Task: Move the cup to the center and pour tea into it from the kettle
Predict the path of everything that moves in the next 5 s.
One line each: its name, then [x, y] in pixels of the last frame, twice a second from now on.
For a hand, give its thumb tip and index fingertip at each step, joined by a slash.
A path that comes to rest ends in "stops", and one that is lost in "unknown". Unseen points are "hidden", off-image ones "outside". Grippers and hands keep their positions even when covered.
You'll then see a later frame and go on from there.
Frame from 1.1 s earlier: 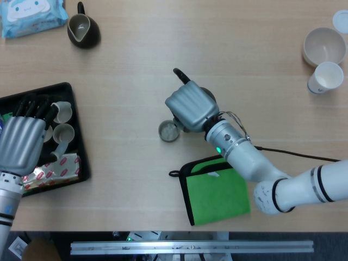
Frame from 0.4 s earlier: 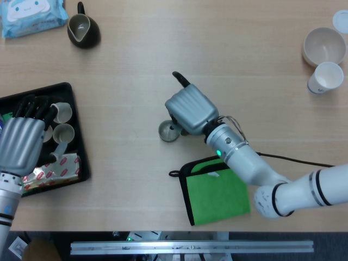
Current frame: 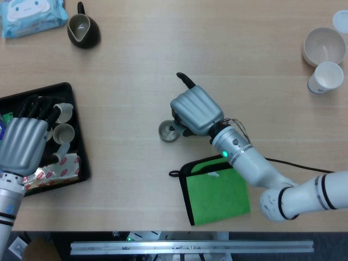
black kettle: [192, 116] [208, 103] [229, 94] [228, 96] [223, 98] [222, 100] [223, 101] [223, 102] stops
left robot hand: [67, 144]/[71, 106] [69, 144]/[74, 107] [69, 147]/[75, 110] [66, 148]/[71, 112] [64, 149]/[70, 113] [65, 150]/[71, 113] [66, 150]/[72, 114] [68, 150]/[74, 114] [70, 150]/[75, 114] stops
right robot hand: [174, 123]/[180, 113] [192, 108]/[201, 101] [214, 95]/[223, 91] [213, 96]/[223, 92] [209, 99]/[218, 95] [210, 102]/[217, 95] [211, 104]/[212, 89] [212, 106]/[209, 80] [215, 108]/[210, 72] [213, 116]/[211, 70] [214, 121]/[209, 70]

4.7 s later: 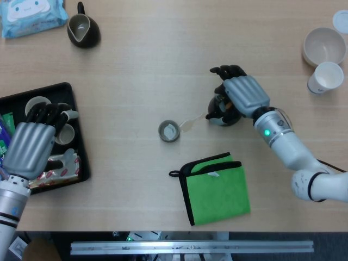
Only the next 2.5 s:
left robot hand: [71, 150]/[77, 114] [72, 150]/[78, 114] [70, 148]/[76, 112] [64, 144]/[67, 106] [49, 132]/[51, 94] [34, 134]/[30, 96]
right robot hand: [212, 120]/[210, 70] [216, 121]/[208, 71] [235, 110]/[222, 55] [286, 96]/[282, 38] outside outside

